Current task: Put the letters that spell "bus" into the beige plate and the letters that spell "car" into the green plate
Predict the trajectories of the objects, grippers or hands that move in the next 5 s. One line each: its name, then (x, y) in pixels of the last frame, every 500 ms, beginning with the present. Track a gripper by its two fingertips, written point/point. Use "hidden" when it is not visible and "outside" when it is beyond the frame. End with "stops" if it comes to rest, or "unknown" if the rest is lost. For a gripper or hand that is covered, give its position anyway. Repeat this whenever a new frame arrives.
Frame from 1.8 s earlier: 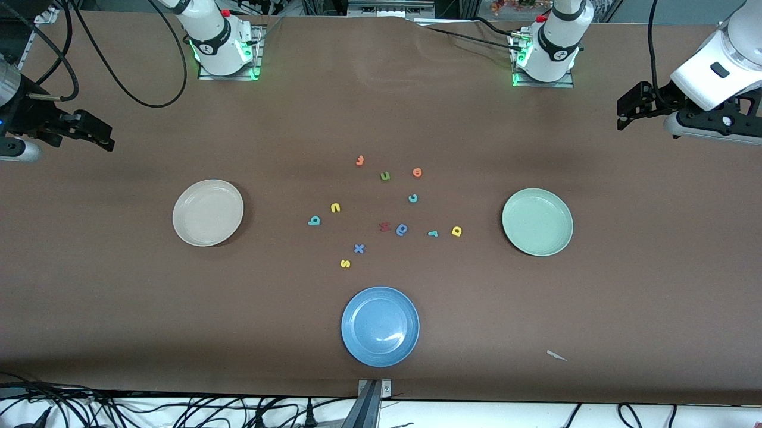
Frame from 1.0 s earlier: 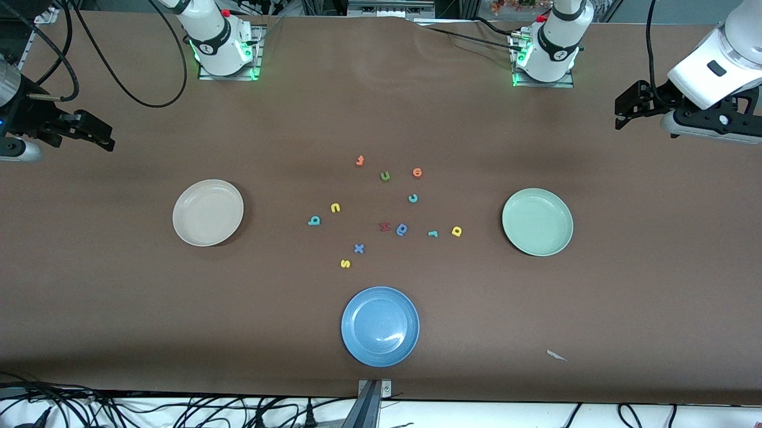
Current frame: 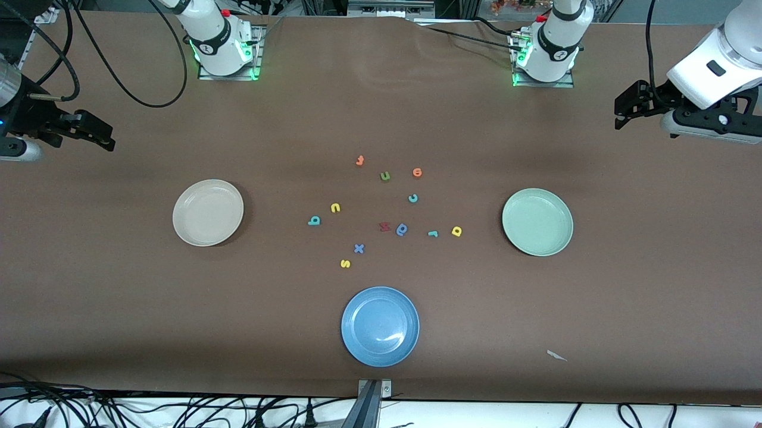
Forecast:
robot's left gripper: (618, 125)/(668, 133) (617, 125)/(668, 133) (617, 125)/(668, 133) (617, 125)/(668, 133) (617, 125)/(668, 133) (617, 125)/(668, 133) (617, 125)/(668, 133) (613, 124)/(664, 133) (602, 122)/(652, 132) (584, 133)/(631, 145) (534, 172)/(572, 185)
robot's right gripper: (64, 144)/(112, 148) (64, 144)/(112, 148) (64, 144)/(112, 148) (64, 144)/(112, 148) (64, 145)/(112, 148) (64, 145)/(112, 148) (64, 145)/(112, 148) (64, 145)/(112, 148) (64, 145)/(112, 148) (91, 150)/(137, 151) (170, 169)/(212, 171)

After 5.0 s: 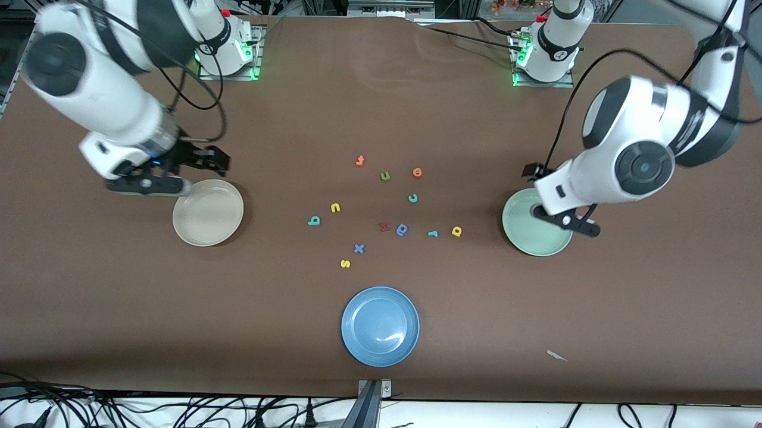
yellow letter u: (335, 208) (335, 208) (335, 208) (335, 208) hidden hidden hidden hidden hidden (218, 216) (211, 216)
yellow letter a: (456, 231) (456, 231) hidden hidden hidden hidden hidden hidden hidden (517, 228) (517, 228)
robot's left gripper: (532, 177)/(569, 190) (473, 214)/(505, 230) (454, 217)/(483, 233) (447, 217)/(471, 231) (448, 221)/(469, 234) (454, 227)/(462, 232) (460, 226)/(468, 231) (508, 222)/(516, 227) (524, 218)/(537, 225) (484, 209)/(514, 224) (436, 209)/(467, 216)
robot's right gripper: (178, 171)/(220, 173) (263, 191)/(299, 193) (299, 199)/(331, 199) (317, 204)/(347, 204) (323, 206)/(349, 206) (326, 207)/(346, 206) (330, 207)/(342, 207) (332, 208)/(340, 207) (287, 214)/(296, 213) (216, 212)/(225, 211) (197, 206)/(214, 203)

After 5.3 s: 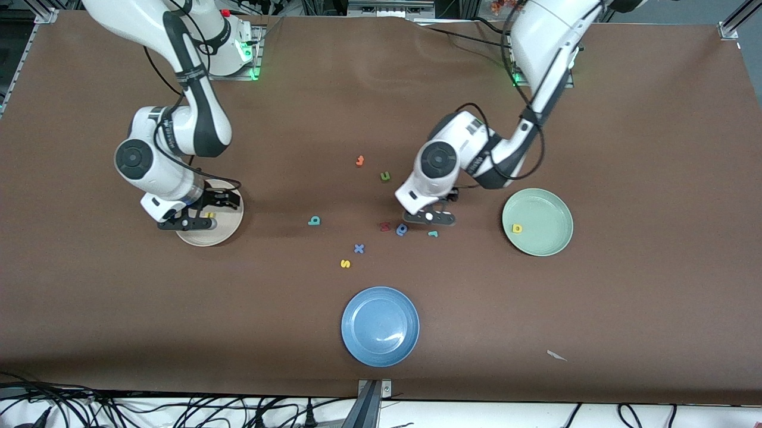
robot's left gripper: (412, 196)/(441, 198) (403, 198)/(422, 199) (405, 197)/(423, 198) (409, 198)/(418, 198) (435, 204)/(444, 205) (494, 218)/(504, 219) (523, 217)/(532, 218) (534, 216)/(558, 220) (473, 203)/(506, 211) (436, 220)/(460, 225) (424, 222)/(445, 229)
robot's right gripper: (203, 208)/(234, 207) (259, 207)/(284, 224) (276, 215)/(295, 234) (286, 211)/(296, 240) (308, 208)/(311, 238) (312, 205)/(316, 234) (310, 202)/(314, 230) (311, 210)/(314, 227) (312, 214)/(314, 224) (310, 216)/(312, 224) (283, 212)/(288, 219)

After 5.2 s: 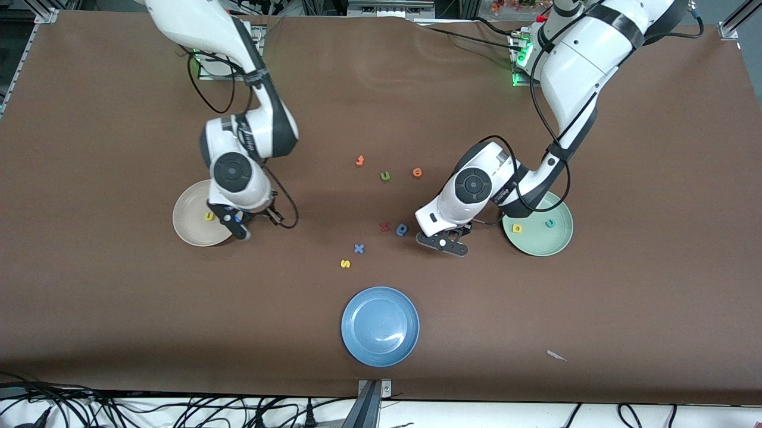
robot's left gripper: (426, 224)/(447, 231) (425, 233)/(443, 239) (422, 230)/(438, 237) (424, 231)/(435, 236) (429, 233)/(434, 235) (438, 231)/(442, 232) (489, 229)/(493, 231) (530, 223)/(541, 229) (513, 209)/(545, 225) (543, 192)/(585, 206) (592, 162)/(641, 172)
robot's right gripper: (264, 207)/(270, 213) (201, 187)/(210, 191) (189, 188)/(209, 197) (210, 196)/(239, 210) (264, 219)/(294, 232) (305, 236)/(337, 244) (311, 242)/(342, 250) (325, 249)/(355, 256) (324, 255)/(354, 262) stops

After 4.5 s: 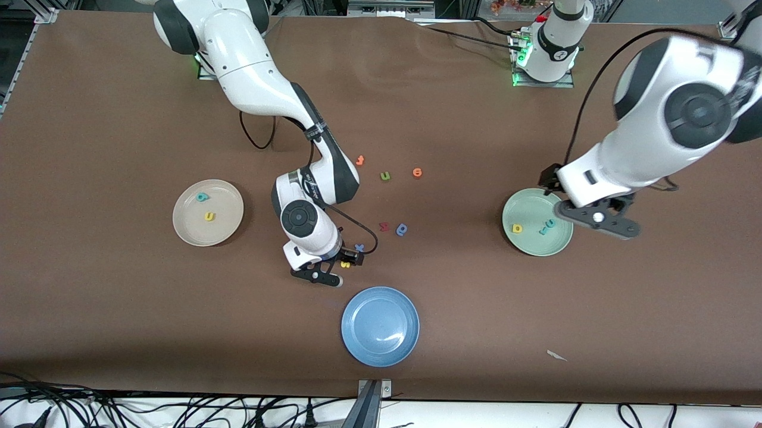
robot's left gripper: (548, 191)/(592, 205) (595, 161)/(644, 171) (603, 161)/(651, 170) (599, 151)/(646, 161) (607, 161)/(655, 171) (622, 169)/(670, 176) (623, 168)/(671, 176) (623, 168)/(671, 176) (625, 166)/(674, 173) (627, 158)/(676, 166) (626, 158)/(675, 166)
robot's right gripper: (326, 255)/(353, 262) (329, 257)/(353, 263) (330, 258)/(352, 263) (333, 259)/(350, 263) (335, 260)/(351, 263) (337, 261)/(350, 264) (338, 261)/(349, 264) (339, 262)/(349, 264) (339, 262)/(349, 264) (333, 258)/(343, 261) (317, 255)/(326, 257)

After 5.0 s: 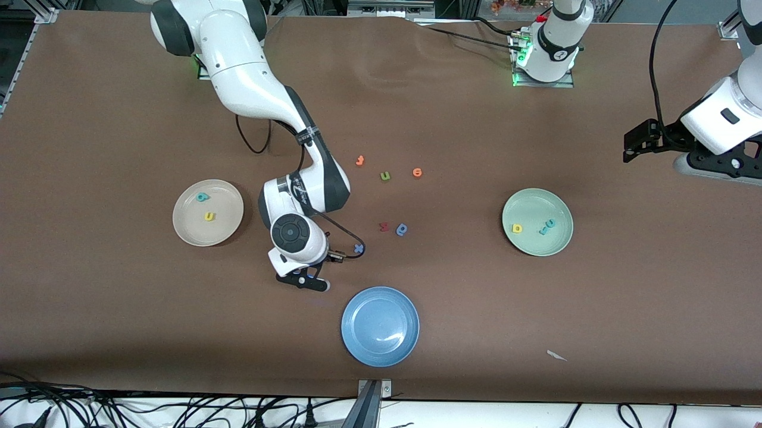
robot's right gripper: (318, 255)/(327, 257) (295, 253)/(304, 255) (241, 241)/(251, 242) (201, 214)/(211, 214) (191, 209)/(220, 209) (191, 207)/(224, 212) (168, 211)/(204, 216) (114, 172)/(156, 177) (96, 160)/(141, 164) (89, 162)/(135, 167) (87, 157)/(133, 160)

